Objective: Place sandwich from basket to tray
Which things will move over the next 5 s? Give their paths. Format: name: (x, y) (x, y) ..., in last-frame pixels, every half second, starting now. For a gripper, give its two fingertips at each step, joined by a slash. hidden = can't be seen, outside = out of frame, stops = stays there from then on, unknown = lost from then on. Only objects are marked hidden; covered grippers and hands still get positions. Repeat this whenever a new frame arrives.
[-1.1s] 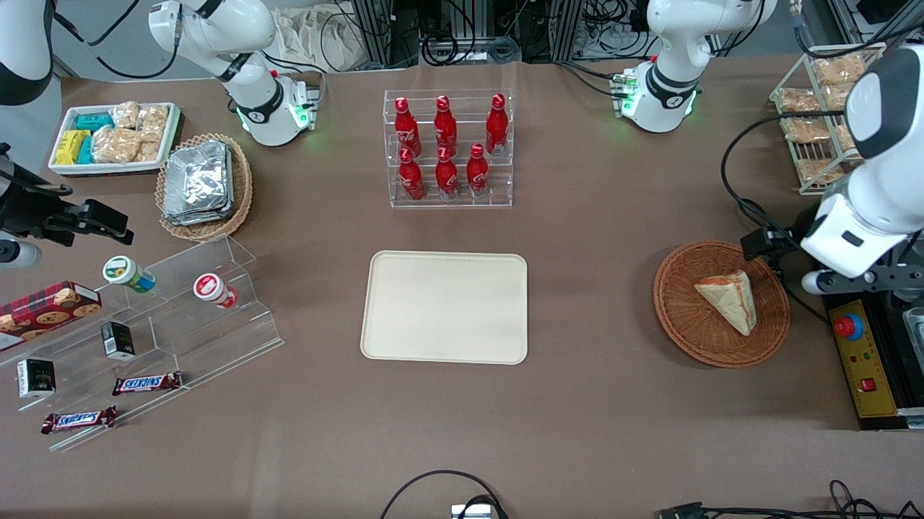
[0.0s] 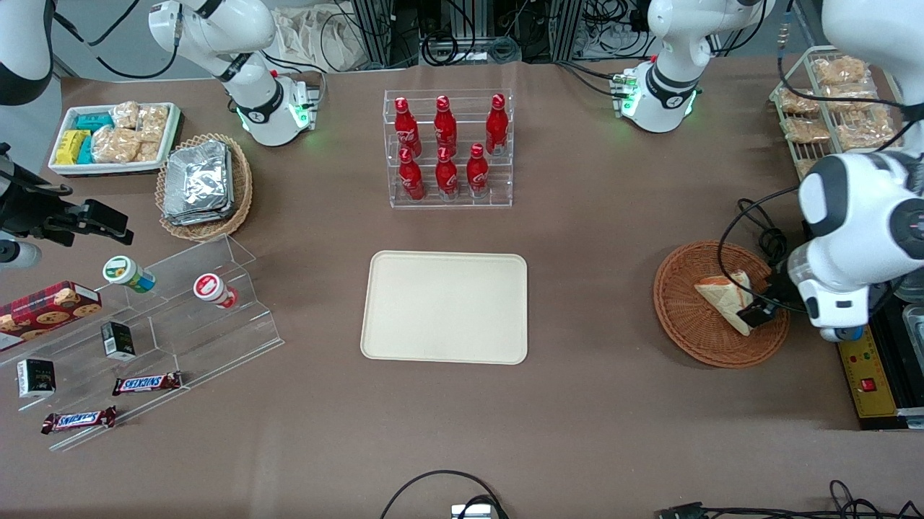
wrapped triangular sandwich: (729, 300) (729, 300) (730, 300) (734, 300) (745, 299) (659, 310) (586, 316) (515, 322) (500, 323) stops
gripper: (743, 314)/(769, 282) (735, 306)/(753, 274) (726, 303)/(744, 272) (728, 288)/(740, 276) (744, 285)/(754, 277) (672, 289)/(682, 286) (544, 293)/(554, 292) (496, 306)/(504, 306) (499, 304)/(510, 303) (501, 299)/(539, 293) (581, 283)/(626, 273)

